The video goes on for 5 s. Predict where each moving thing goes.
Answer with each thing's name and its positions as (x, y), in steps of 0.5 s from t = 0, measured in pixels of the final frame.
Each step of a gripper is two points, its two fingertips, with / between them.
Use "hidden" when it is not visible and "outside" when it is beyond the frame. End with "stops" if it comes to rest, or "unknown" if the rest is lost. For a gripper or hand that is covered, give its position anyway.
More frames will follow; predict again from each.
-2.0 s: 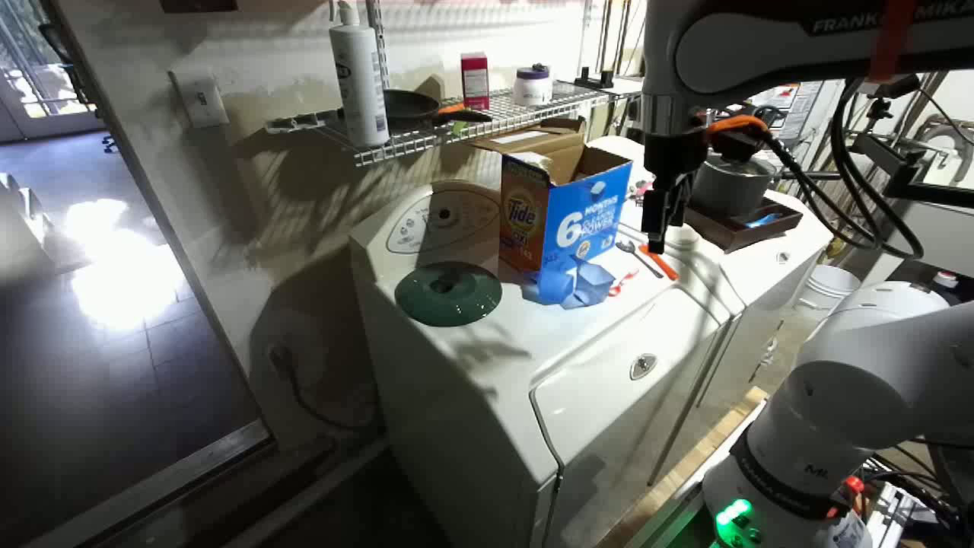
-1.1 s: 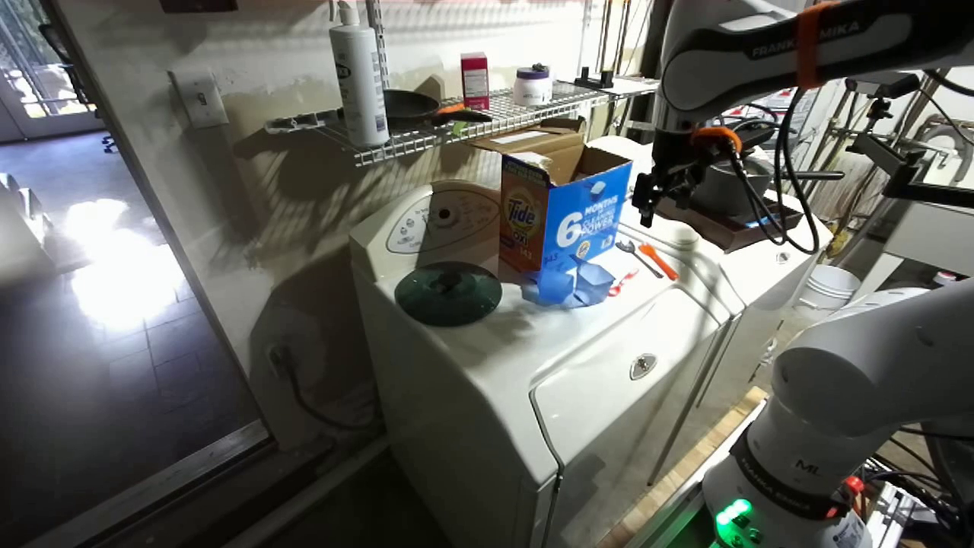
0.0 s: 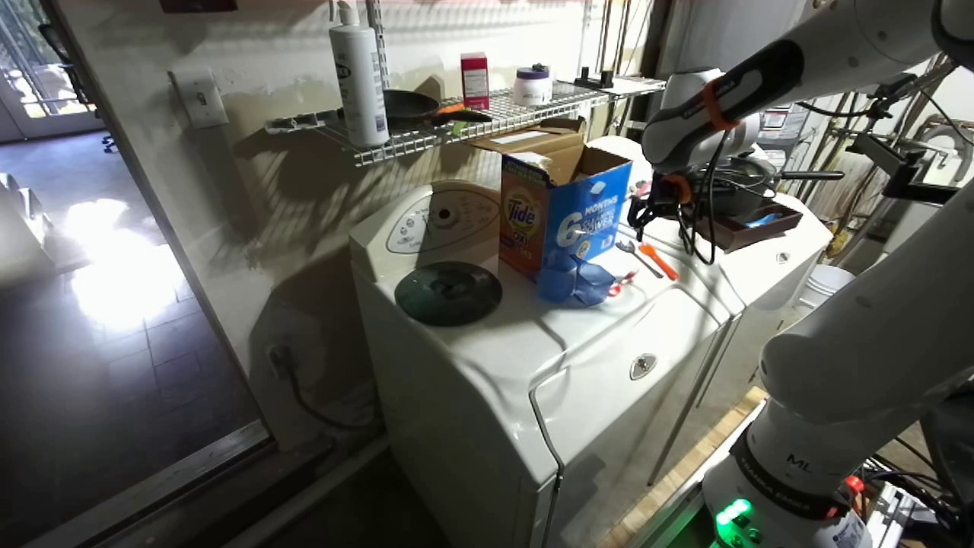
gripper: (680, 236)/(641, 240) (669, 240)/(633, 239) (672, 251)/(638, 251) (671, 255)/(636, 256) (665, 260)/(631, 262) (653, 256)/(621, 258) (646, 260)/(623, 262) (638, 258)/(630, 258) (651, 259)/(628, 261) (648, 260)/(632, 261) (641, 260)/(638, 261)

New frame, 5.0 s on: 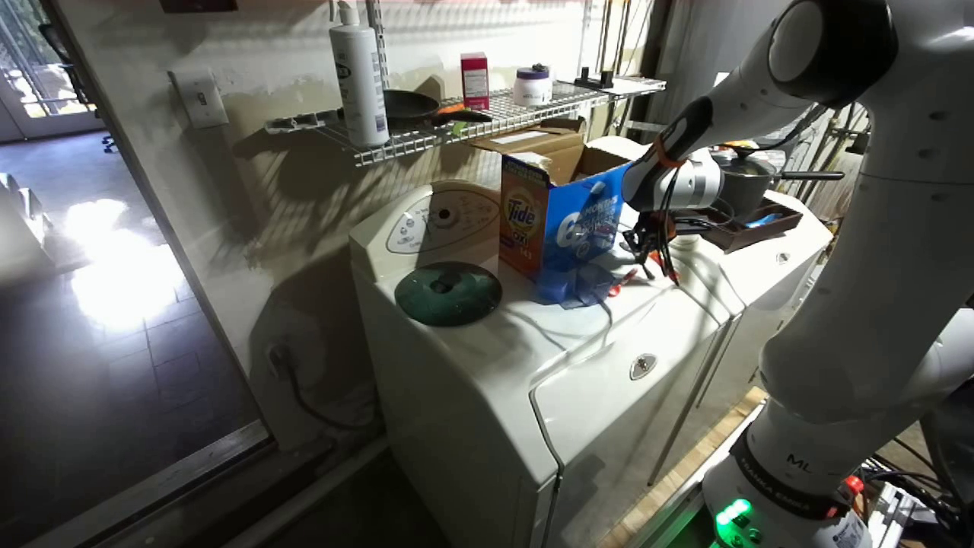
metal spoon: (636, 257) (635, 252) (644, 224) (658, 188) (663, 148) (656, 124) (652, 118) (632, 108) (604, 116) (593, 138) (587, 152)
gripper: (641, 260)/(638, 261) (641, 254)/(639, 255) (648, 233)/(645, 233) (670, 194)/(668, 195) (671, 153)/(668, 154) (664, 130)/(661, 132) (665, 127)/(662, 128) (646, 100)/(644, 102) (615, 114)/(614, 117) (604, 132)/(605, 135) (597, 142)/(599, 145)

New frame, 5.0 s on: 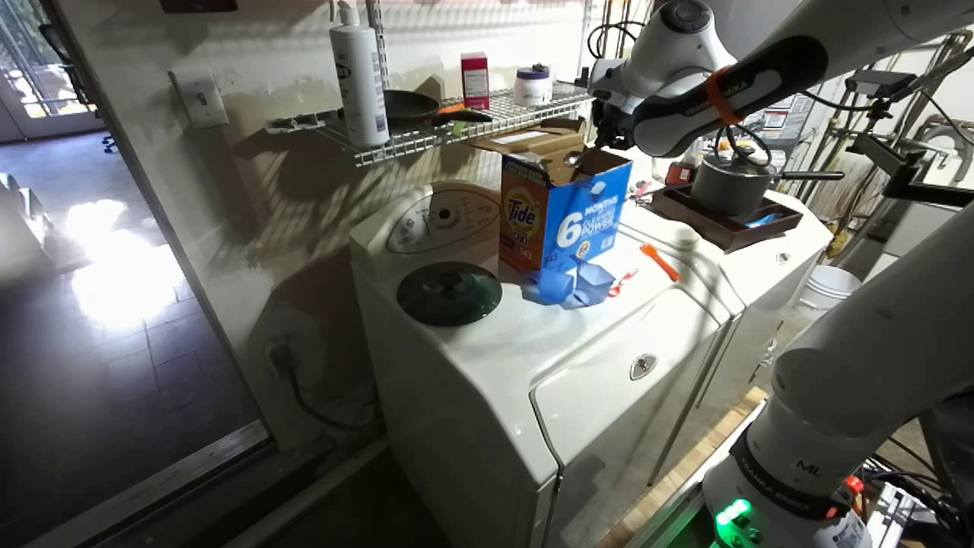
metal spoon: (587, 152) (585, 156) (577, 174) hidden hidden hidden hidden hidden hidden hidden hidden
gripper: (597, 142)/(599, 145) (597, 143)/(598, 146) (587, 160)/(588, 162) (589, 162)/(591, 163) (582, 165)/(585, 166) (578, 176)/(581, 177) (576, 185)/(579, 186) (573, 190)/(576, 191) (573, 197)/(575, 198) stops

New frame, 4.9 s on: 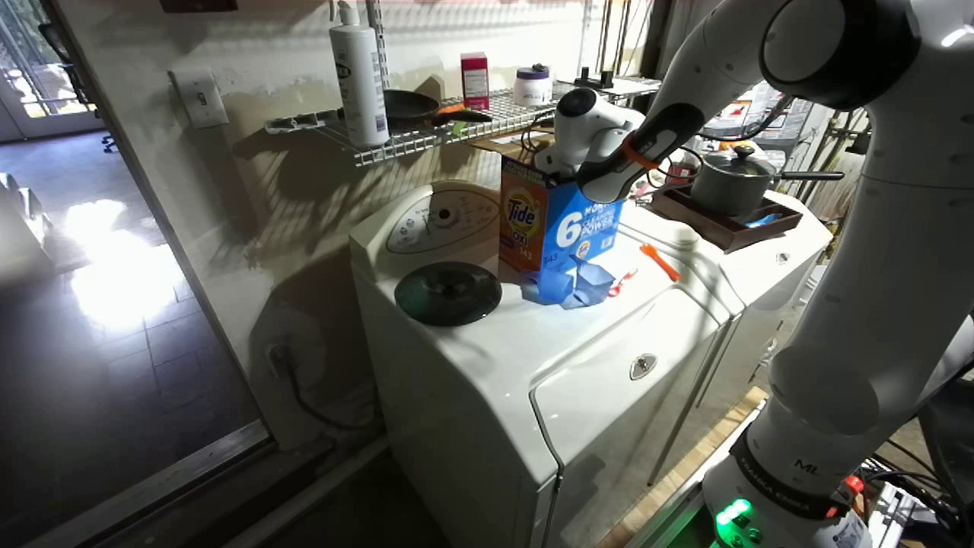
metal spoon: hidden hidden hidden hidden hidden hidden (572, 178) (577, 164) (581, 150) (589, 141) (598, 135)
gripper: (573, 203)/(576, 204) (573, 206)/(575, 208) (570, 210)/(572, 212) (567, 212)/(569, 213) (562, 215)/(563, 216) (565, 205)/(568, 207) (573, 187)/(575, 188) (581, 163)/(583, 165) (585, 145)/(587, 146) (594, 138)/(596, 139) (603, 130)/(605, 131)

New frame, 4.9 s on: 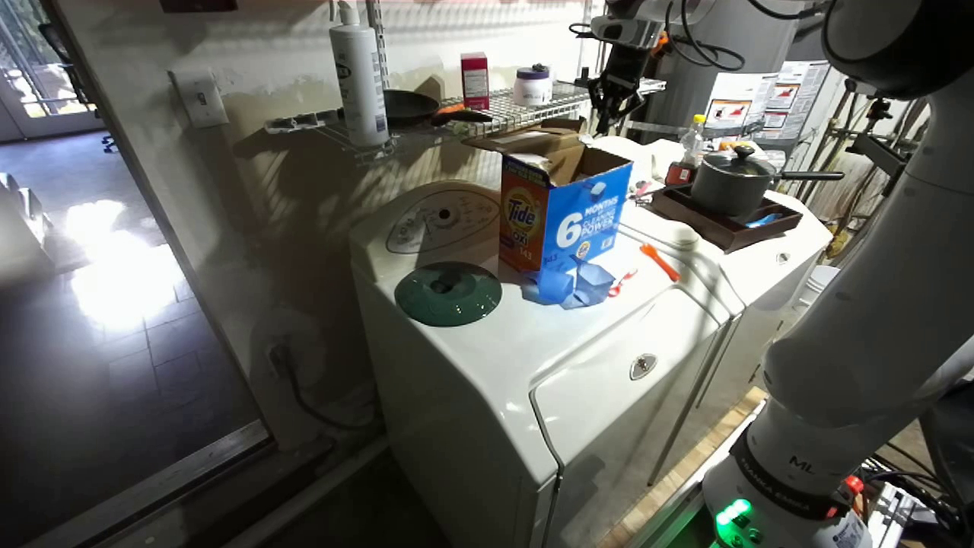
metal spoon: (597, 134) (606, 140) (617, 150) (629, 166) (640, 181) (647, 190) (652, 197) (647, 206) (640, 214) (631, 223) (624, 232)
gripper: (601, 131)/(604, 132) (611, 132)/(613, 133) (622, 145)/(625, 146) (637, 161)/(640, 162) (646, 176)/(649, 177) (654, 185)/(657, 186) (662, 192)/(665, 192) (658, 199)/(661, 200) (647, 207)/(650, 209) (638, 214)/(640, 216) (633, 223)/(635, 224)

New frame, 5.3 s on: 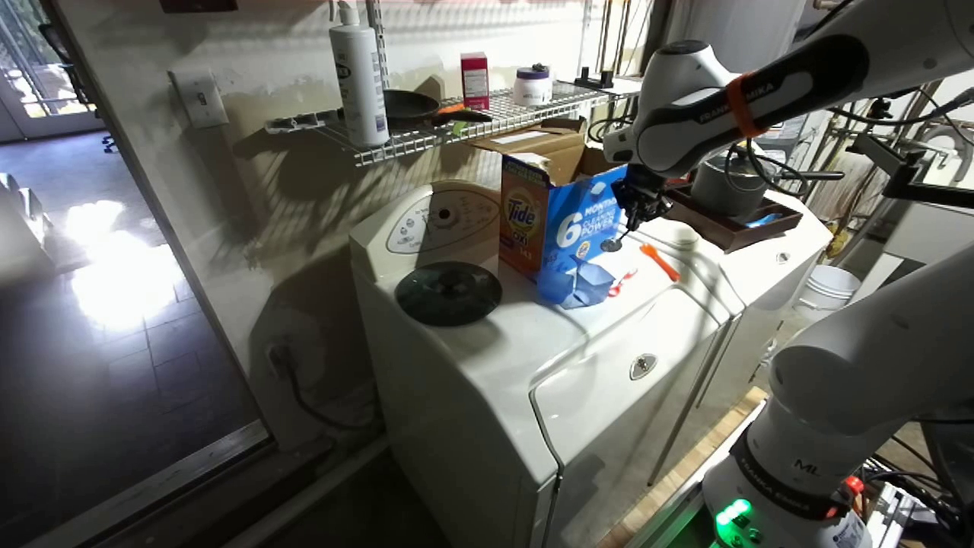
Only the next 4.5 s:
metal spoon: (621, 237) (616, 241) (613, 242) (610, 243) (607, 244) (604, 244) (601, 244) stops
gripper: (631, 226)/(633, 228) (626, 229)/(628, 231) (621, 229)/(623, 231) (618, 231)/(621, 232) (615, 228)/(618, 229) (613, 225)/(616, 227) (609, 225)/(611, 226) stops

